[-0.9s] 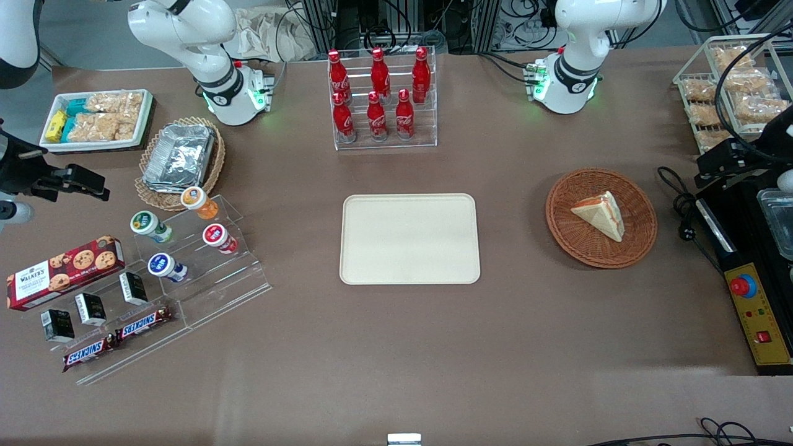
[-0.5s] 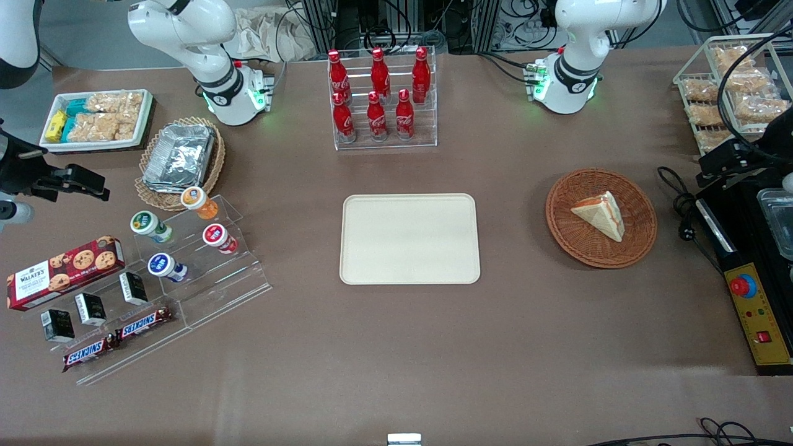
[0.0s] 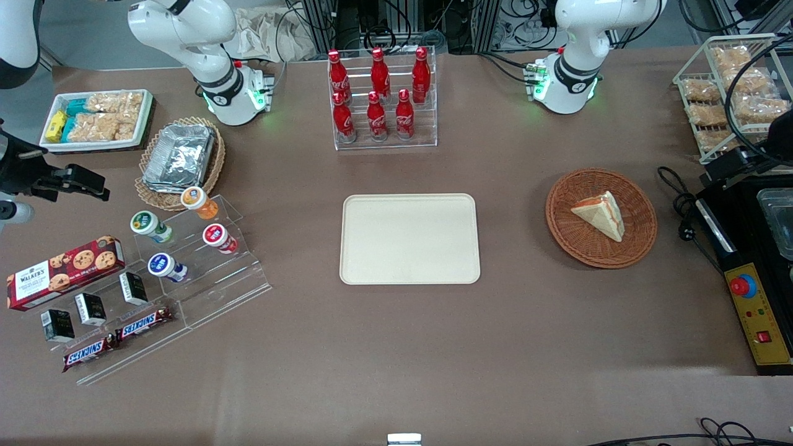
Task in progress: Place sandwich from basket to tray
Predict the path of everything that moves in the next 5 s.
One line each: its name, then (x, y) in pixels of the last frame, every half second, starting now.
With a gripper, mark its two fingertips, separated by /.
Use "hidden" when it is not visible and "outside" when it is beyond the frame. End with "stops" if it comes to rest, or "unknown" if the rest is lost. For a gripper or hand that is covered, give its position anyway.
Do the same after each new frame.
triangular sandwich: (601, 214) (601, 214) (601, 214) (601, 214) (601, 214) (601, 214) (601, 214) (601, 215) (588, 220) (543, 235) (498, 249)
gripper: (704, 183)/(751, 170) (691, 173)/(727, 147) (667, 175)/(698, 147) (625, 224)/(648, 197) (600, 231)/(623, 205) (597, 220)/(620, 195) (593, 216)/(615, 193) (595, 218)/(612, 198) (602, 216)/(611, 207) (609, 190)/(618, 184) (498, 227)/(508, 225)

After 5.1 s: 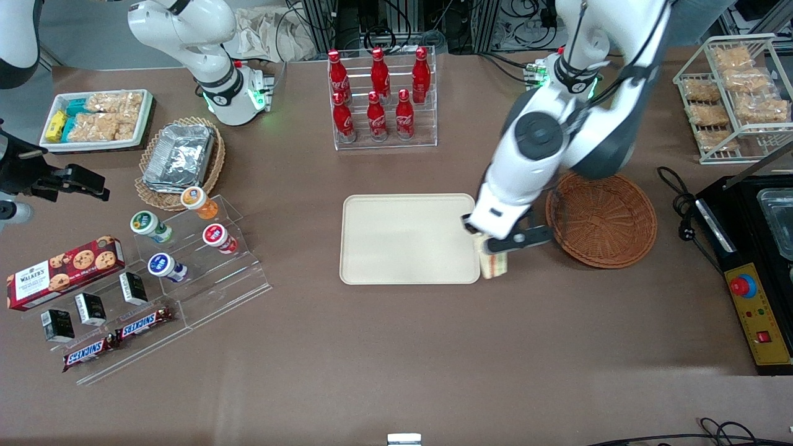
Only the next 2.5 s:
triangular sandwich: (492, 251) (473, 247) (454, 242) stops
gripper: (483, 234)/(493, 231) (447, 240)/(457, 239) (450, 232)/(458, 232) (445, 230)/(461, 230) (435, 233)/(470, 233) (480, 232)/(526, 227)

